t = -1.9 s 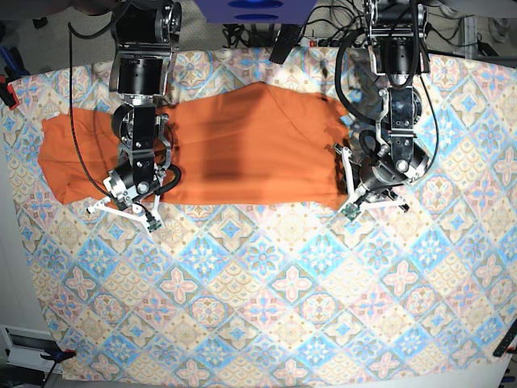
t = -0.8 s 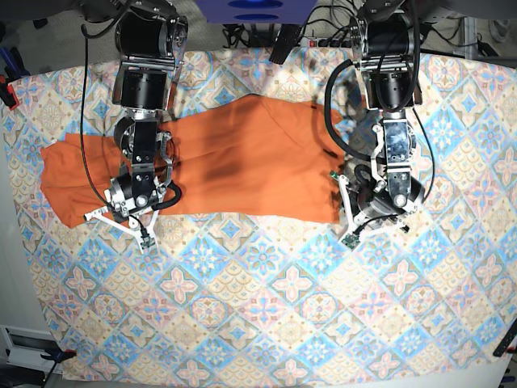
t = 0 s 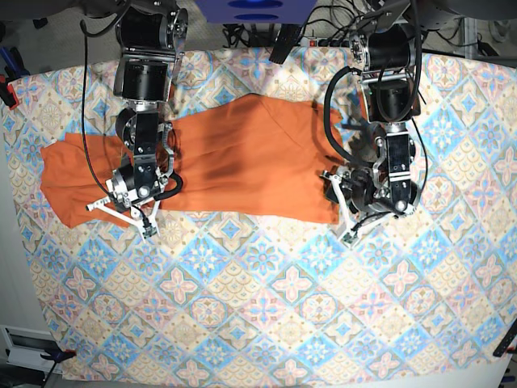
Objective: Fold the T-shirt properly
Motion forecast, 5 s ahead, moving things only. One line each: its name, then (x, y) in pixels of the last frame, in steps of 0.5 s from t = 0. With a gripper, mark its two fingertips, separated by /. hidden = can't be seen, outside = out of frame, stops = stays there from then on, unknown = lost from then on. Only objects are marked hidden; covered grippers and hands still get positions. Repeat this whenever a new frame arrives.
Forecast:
orange T-shirt: (200, 165) (197, 165) (199, 163) (198, 165) (197, 167) (192, 164) stops
robot's left gripper: (354, 197)/(335, 185) (325, 189)/(309, 177) (330, 183)/(325, 179) (322, 193)/(318, 188) (337, 176)/(333, 171) (337, 175)/(333, 170) (305, 227)/(283, 205) (284, 227)/(263, 210) (277, 234)/(256, 218) (268, 221)/(247, 209) (254, 198)/(247, 193)
robot's right gripper: (123, 187)/(121, 187) (123, 187)/(122, 187) (123, 183)/(122, 183) (112, 190)/(111, 190) (99, 159)/(98, 160) (89, 145)/(88, 145) (107, 150)/(106, 150) (109, 144)/(109, 145) stops

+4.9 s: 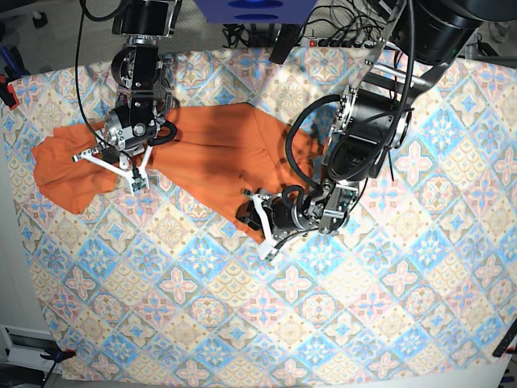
orange T-shirt: (191, 163) (187, 160) (191, 162) (191, 162) (190, 161) (186, 156) (191, 157) (203, 163) (203, 168) stops
robot's left gripper: (255, 199)/(246, 193) (260, 183)/(257, 180) (299, 192)/(297, 190) (314, 234)/(299, 220) (287, 226)/(263, 210) (259, 202)/(238, 187) (268, 192)/(265, 190) (294, 217)/(291, 213) (313, 187)/(310, 184) (327, 217)/(316, 208) (311, 239)/(287, 227)
robot's right gripper: (110, 144)/(109, 144) (109, 144)/(109, 144) (112, 167)/(111, 167) (114, 173)/(113, 174) (114, 172)/(113, 172) (114, 170)/(113, 170) (113, 170)/(112, 170) (112, 177)/(111, 178) (113, 175)/(112, 175) (112, 177)/(111, 177) (128, 171)/(127, 172)

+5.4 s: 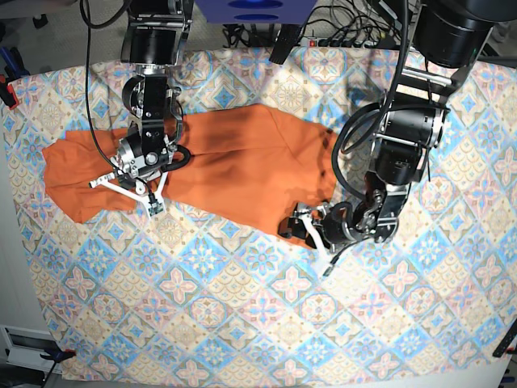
robot's left gripper: (304, 228)/(282, 217) (266, 204)/(260, 200) (284, 188)/(282, 186) (294, 206)/(292, 204) (301, 184)/(299, 181) (321, 201)/(319, 199) (329, 198)/(326, 195) (339, 196)/(327, 182) (379, 212)/(361, 197) (322, 214)/(302, 202) (292, 212)/(273, 199)
robot's right gripper: (128, 168)/(127, 168) (128, 168)/(127, 168) (128, 169)/(127, 170) (122, 172)/(121, 172) (104, 166)/(103, 167) (115, 130)/(114, 130) (133, 118)/(130, 119) (136, 139)/(119, 145) (126, 149)/(109, 156) stops

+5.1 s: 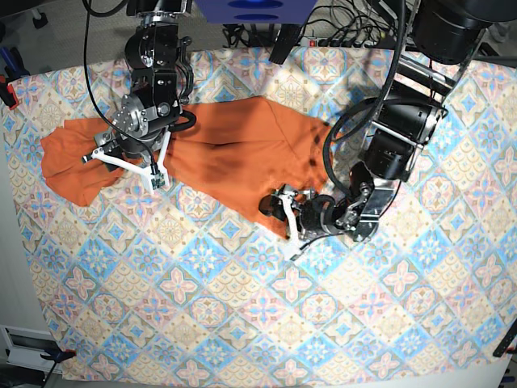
orange T-shirt: (201, 159) (198, 156) (195, 153) (192, 150) (190, 149) (187, 147) (187, 146) (185, 146) (183, 146) (177, 141) (185, 152)
robot's left gripper: (281, 205)/(267, 194) (284, 189)/(282, 188) (274, 201)/(273, 199) (278, 158)/(277, 155) (320, 121)/(320, 118) (360, 139)/(358, 136) (366, 158)/(346, 139) (334, 138)/(315, 116) (306, 128)/(288, 108) (288, 110)/(286, 107) (319, 135)/(316, 133)
robot's right gripper: (125, 145)/(107, 152) (115, 146)/(98, 153) (116, 147)/(99, 154) (113, 142)/(96, 148) (114, 141)/(96, 147) (114, 140)/(97, 146) (116, 141)/(99, 146) (115, 145)/(98, 150) (103, 150)/(86, 154) (98, 154)/(81, 158) (85, 154)/(67, 154)

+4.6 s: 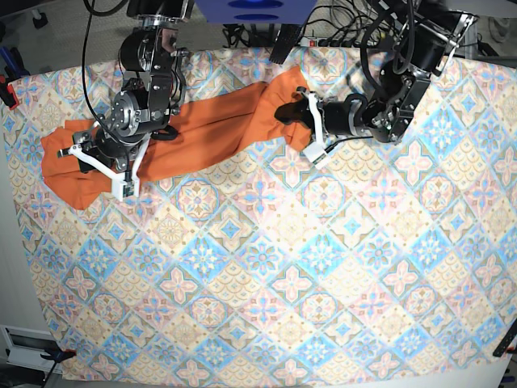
orange T-shirt: (176, 140) (187, 154) (197, 169) (187, 169) (176, 168) (166, 167) stops
robot's left gripper: (288, 110)/(285, 107) (323, 138)/(320, 136) (292, 175)/(289, 172) (223, 168)/(221, 163) (201, 163)/(198, 159) (195, 168)/(185, 148) (191, 173)/(178, 147) (160, 188)/(144, 164) (198, 230)/(182, 201) (305, 215)/(287, 194) (331, 215)/(312, 196)
robot's right gripper: (93, 154)/(75, 156) (85, 154)/(67, 154) (85, 154)/(68, 154) (85, 153)/(67, 153) (85, 153)/(67, 154) (85, 153)/(67, 153) (85, 153)/(67, 154) (85, 154)/(67, 154) (44, 148)/(27, 145) (71, 135)/(54, 133) (72, 126)/(57, 122)

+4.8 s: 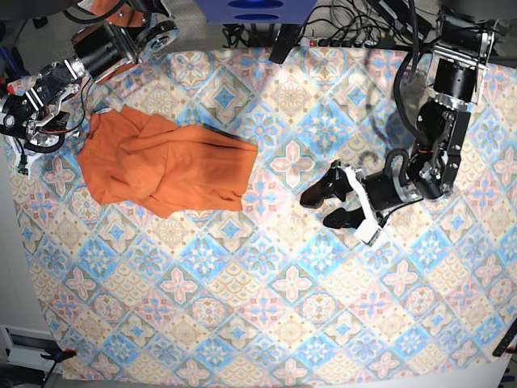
orange T-shirt: (163, 166) (163, 166) (163, 166) (163, 166) (163, 165) (160, 166) (159, 169) (168, 172) (172, 182) (182, 185) (197, 178)
robot's left gripper: (326, 213)/(307, 193) (333, 211)/(314, 190) (333, 205)/(313, 184) (333, 204)/(313, 183) (332, 201)/(313, 180) (335, 184)/(317, 161) (325, 179)/(307, 156) (265, 161)/(252, 142) (230, 161)/(217, 148) (229, 160)/(216, 148) (307, 183)/(293, 179)
robot's right gripper: (59, 123)/(43, 119) (84, 140)/(69, 135) (84, 157)/(56, 150) (120, 141)/(94, 134) (119, 134)/(100, 129) (91, 130)/(89, 130) (96, 169)/(94, 170) (129, 172)/(126, 173) (169, 175)/(167, 176) (202, 158)/(201, 160) (215, 138)/(214, 140)

